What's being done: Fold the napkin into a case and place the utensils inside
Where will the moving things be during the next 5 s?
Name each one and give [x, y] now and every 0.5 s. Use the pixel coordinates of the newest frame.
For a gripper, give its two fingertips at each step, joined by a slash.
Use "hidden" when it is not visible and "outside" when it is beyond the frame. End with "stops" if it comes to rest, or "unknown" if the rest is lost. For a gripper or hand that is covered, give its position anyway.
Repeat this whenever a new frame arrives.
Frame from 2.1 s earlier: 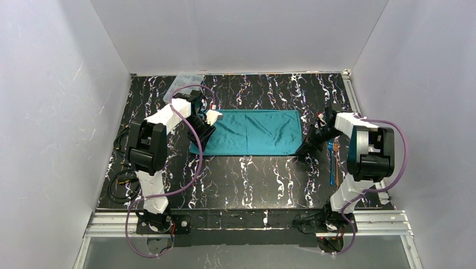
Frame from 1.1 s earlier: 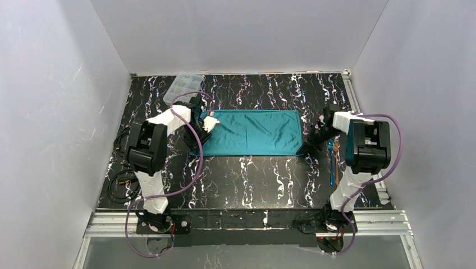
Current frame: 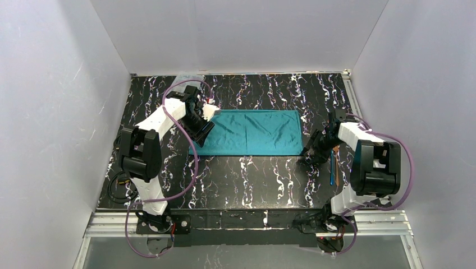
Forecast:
teal cloth napkin: [247, 133] [247, 133] [247, 133] [243, 133] [232, 133] [224, 133] [221, 133] stops
robot's left gripper: [196, 142]/[202, 146] [187, 143]/[193, 147] [185, 146]/[191, 149] [187, 148]/[192, 151] [185, 149]/[190, 151] [179, 146]/[184, 148] [176, 148]/[181, 149] [176, 148]/[180, 149] [176, 148]/[180, 149] [177, 148]/[182, 149] [185, 150]/[191, 150]
robot's right gripper: [300, 155]/[310, 163] [299, 152]/[306, 157] [303, 152]/[303, 152] [290, 135]/[290, 135] [248, 130]/[248, 130] [215, 136]/[215, 136] [205, 135]/[205, 135] [193, 142]/[193, 142] [190, 147]/[193, 148] [192, 120]/[204, 125] [251, 102]/[264, 108]

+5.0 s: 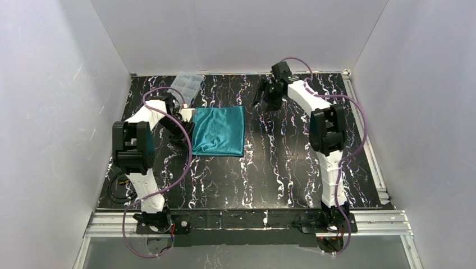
teal cloth napkin: [218, 132] [218, 132] [220, 133] [231, 139] [246, 144] stops
robot's left gripper: [186, 150]/[191, 151] [187, 152]/[191, 152] [186, 153]/[189, 154] [194, 163]/[196, 163] [201, 160]/[203, 161] [214, 129]/[219, 129] [227, 110]/[234, 112] [224, 111]/[233, 113] [227, 116]/[234, 118] [230, 116]/[233, 117] [231, 115]/[232, 116]
robot's right gripper: [251, 104]/[265, 110] [240, 111]/[249, 116] [240, 115]/[240, 115] [263, 131]/[263, 131] [274, 130]/[274, 130] [270, 125]/[283, 130] [273, 121]/[284, 125] [272, 123]/[281, 127] [270, 123]/[277, 126] [267, 128]/[272, 130] [263, 132]/[268, 134]

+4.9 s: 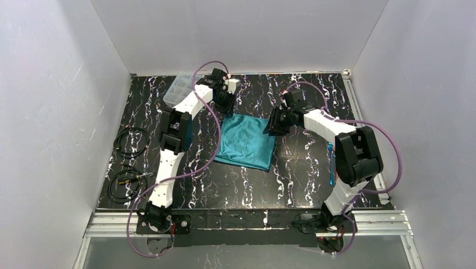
robot's left gripper: [231, 116]/[233, 116] [232, 116]/[232, 116] [235, 109]/[235, 109] [238, 116]/[238, 116] [244, 128]/[244, 128] [252, 144]/[252, 144] [254, 150]/[254, 150] [254, 154]/[254, 154] [257, 155]/[257, 155] [257, 159]/[257, 159] [254, 157]/[261, 162]
robot's right gripper: [264, 131]/[269, 134] [261, 134]/[266, 136] [258, 138]/[262, 140] [256, 136]/[262, 139] [263, 126]/[271, 132] [275, 133]/[282, 138] [276, 132]/[282, 136] [275, 128]/[279, 131] [277, 123]/[278, 124] [277, 122]/[279, 123] [275, 119]/[276, 120]

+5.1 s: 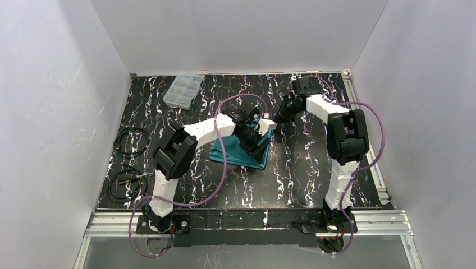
robot's left gripper: [254, 157]/[261, 163] [228, 141]/[235, 144] [214, 148]/[220, 153] [211, 148]/[214, 151] [209, 151]/[211, 154] stops
robot's right gripper: [273, 120]/[274, 121] [266, 137]/[267, 138] [255, 154]/[261, 156] [257, 158]/[263, 160] [258, 159]/[264, 161] [257, 159]/[261, 161] [259, 163]/[261, 164] [255, 160]/[260, 163] [257, 160]/[259, 161] [258, 158]/[258, 158] [261, 160]/[261, 160]

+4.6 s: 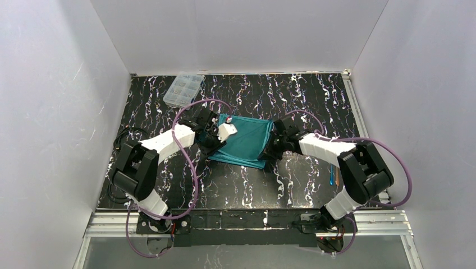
robot's right gripper: [259, 157]/[259, 157] [262, 161]/[262, 161] [265, 163]/[265, 163] [266, 165]/[266, 165] [267, 156]/[272, 158] [259, 131]/[261, 132] [258, 133]/[259, 134] [258, 133]/[259, 134] [261, 132]/[262, 133] [264, 129]/[264, 130] [265, 130]/[265, 131]

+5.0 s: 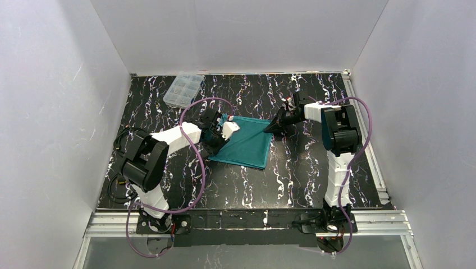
teal cloth napkin: [242, 142] [242, 142] [242, 142] [242, 142] [242, 142] [242, 142] [242, 142] [242, 141] [242, 140] [242, 139] [236, 155]
robot's left gripper: [215, 152]/[217, 154] [214, 152]/[217, 155] [210, 140]/[221, 151] [203, 132]/[212, 148] [212, 156]/[210, 171] [214, 155]/[212, 164] [214, 156]/[213, 159] [214, 155]/[214, 156] stops
robot's right gripper: [265, 130]/[265, 131] [264, 124]/[266, 126] [264, 125]/[268, 128] [251, 124]/[263, 122] [262, 142]/[274, 131] [261, 153]/[269, 139] [259, 163]/[265, 148] [258, 171]/[261, 155] [259, 169]/[262, 154] [260, 162]/[260, 161] [256, 169]/[256, 169]

